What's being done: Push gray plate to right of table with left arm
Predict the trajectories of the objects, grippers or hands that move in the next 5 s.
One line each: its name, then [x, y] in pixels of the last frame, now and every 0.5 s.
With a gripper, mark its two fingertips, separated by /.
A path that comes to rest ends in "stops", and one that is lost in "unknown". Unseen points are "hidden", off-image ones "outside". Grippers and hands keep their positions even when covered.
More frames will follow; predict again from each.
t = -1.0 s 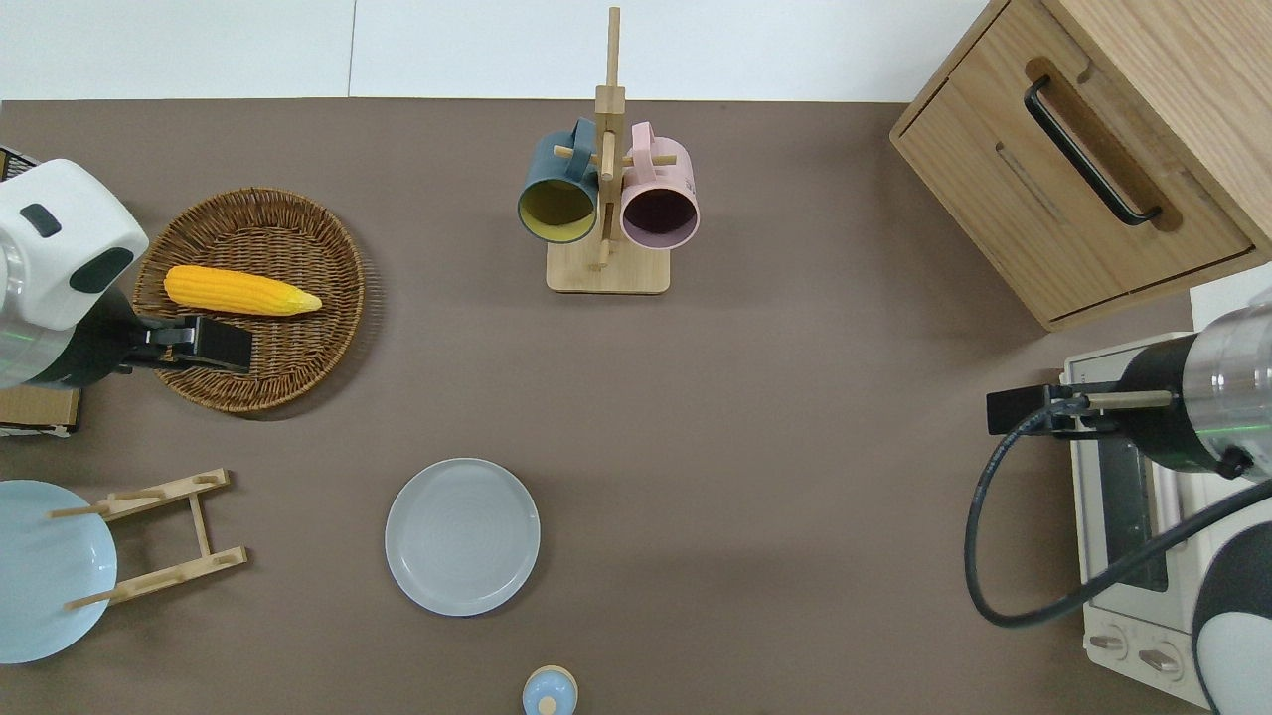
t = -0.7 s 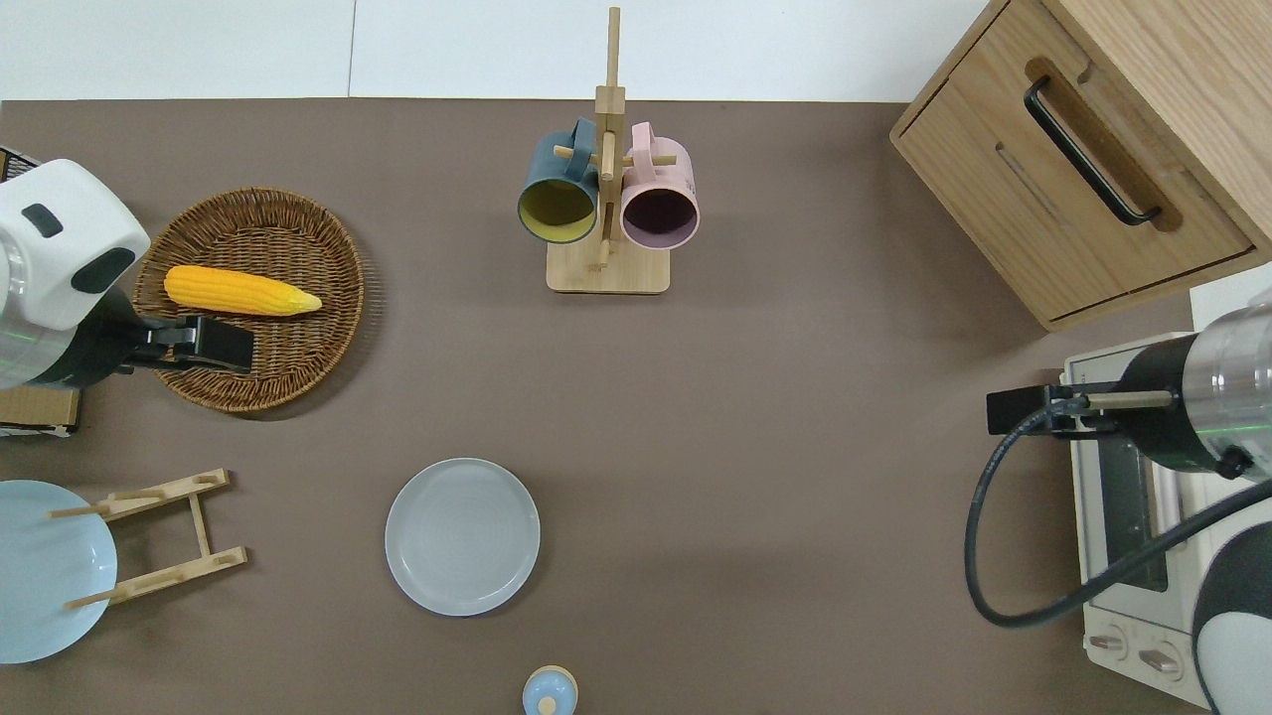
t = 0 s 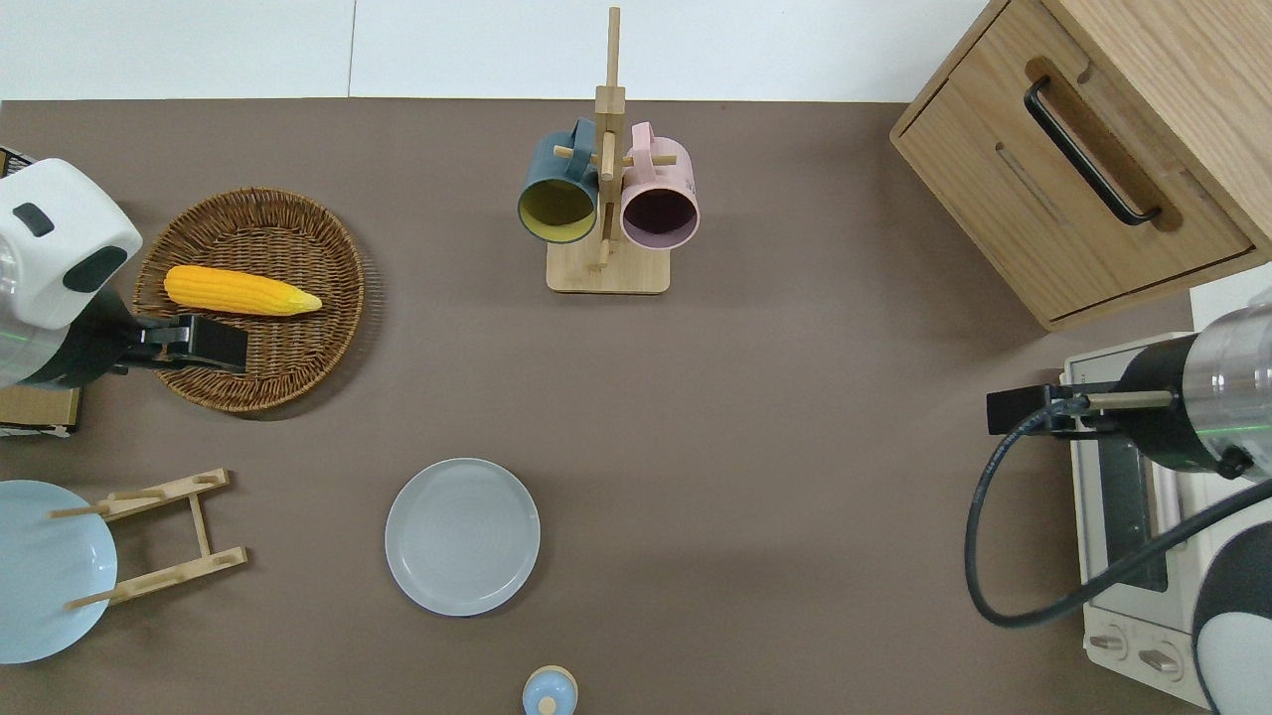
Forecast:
gray plate: [463, 536] [463, 536] [463, 536] [463, 536] [463, 536] [463, 536] [463, 536] [463, 536] [464, 539] [473, 543] [502, 540]
robot's left gripper: [238, 363]/[130, 365] [189, 360]/[80, 370] [178, 385]/[74, 398] [234, 435]/[145, 453] [313, 480]/[233, 500] [381, 508]/[309, 527] [400, 541]/[332, 558] [414, 561]/[359, 575] [409, 563]/[380, 570] [401, 563]/[398, 563] [436, 557]/[434, 557]

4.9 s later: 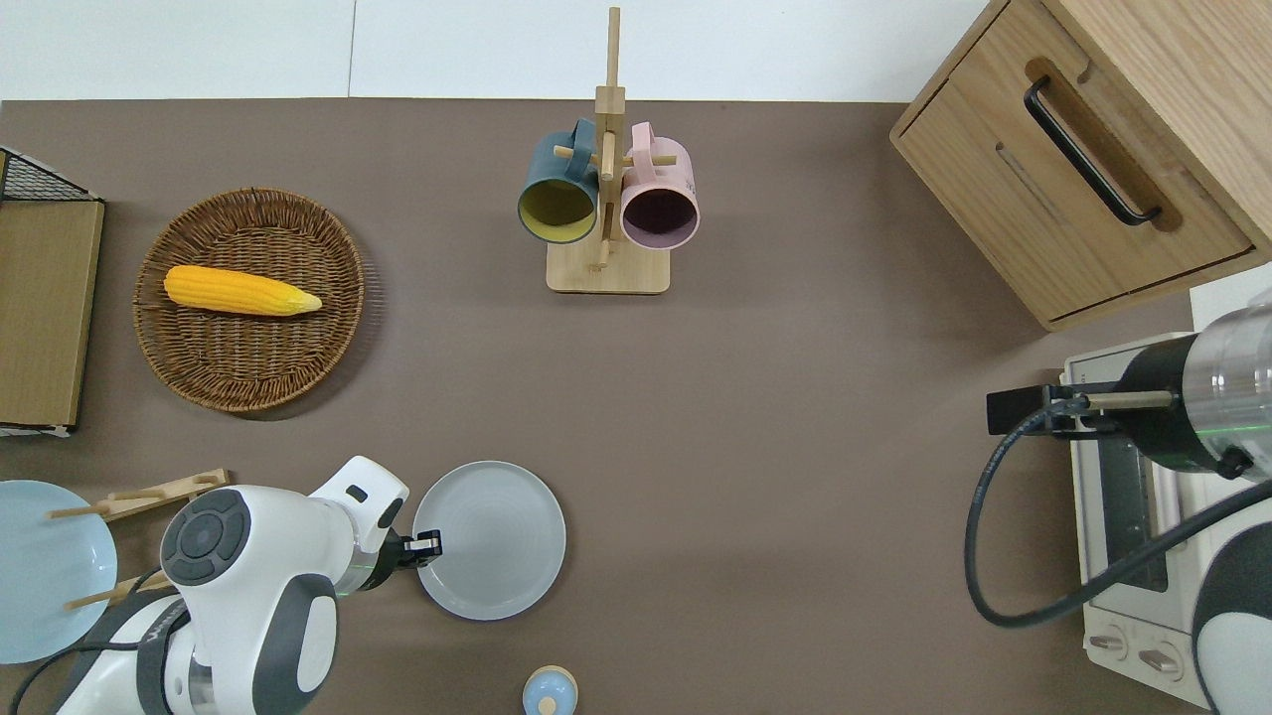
gray plate: [489, 540] [537, 539] [584, 540] [643, 541] [694, 546] [728, 548] [759, 549] [769, 546] stops
robot's left gripper: [422, 559]/[420, 560] [472, 556]/[470, 556] [516, 558]/[514, 559] [574, 556]/[573, 557] [623, 561]/[621, 561] [666, 570]/[664, 570] [690, 561]/[688, 561] [701, 559]/[698, 559] [707, 546]/[665, 552] [672, 518]/[604, 529] [601, 492]/[526, 502]

